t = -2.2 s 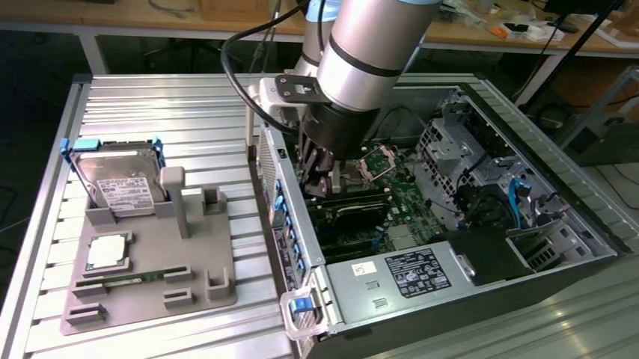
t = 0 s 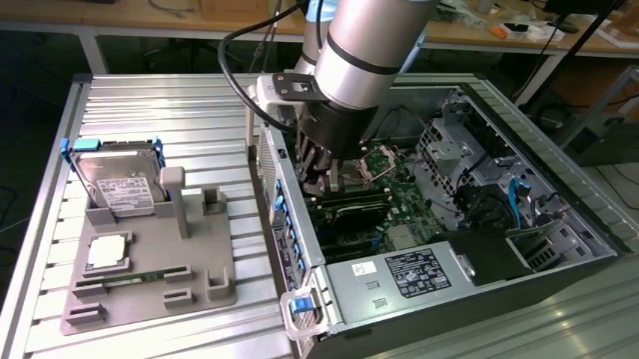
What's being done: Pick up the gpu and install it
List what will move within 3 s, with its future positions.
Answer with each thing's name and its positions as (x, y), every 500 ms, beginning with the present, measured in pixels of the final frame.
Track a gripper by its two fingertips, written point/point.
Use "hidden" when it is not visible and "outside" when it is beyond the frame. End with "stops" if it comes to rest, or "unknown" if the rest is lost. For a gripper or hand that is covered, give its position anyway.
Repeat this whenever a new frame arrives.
gripper: (299, 193)/(299, 194) (299, 194)/(299, 194) (301, 193)/(301, 194) (311, 192)/(311, 192) (324, 191)/(324, 191) (338, 192)/(338, 192) (339, 192)/(339, 193)

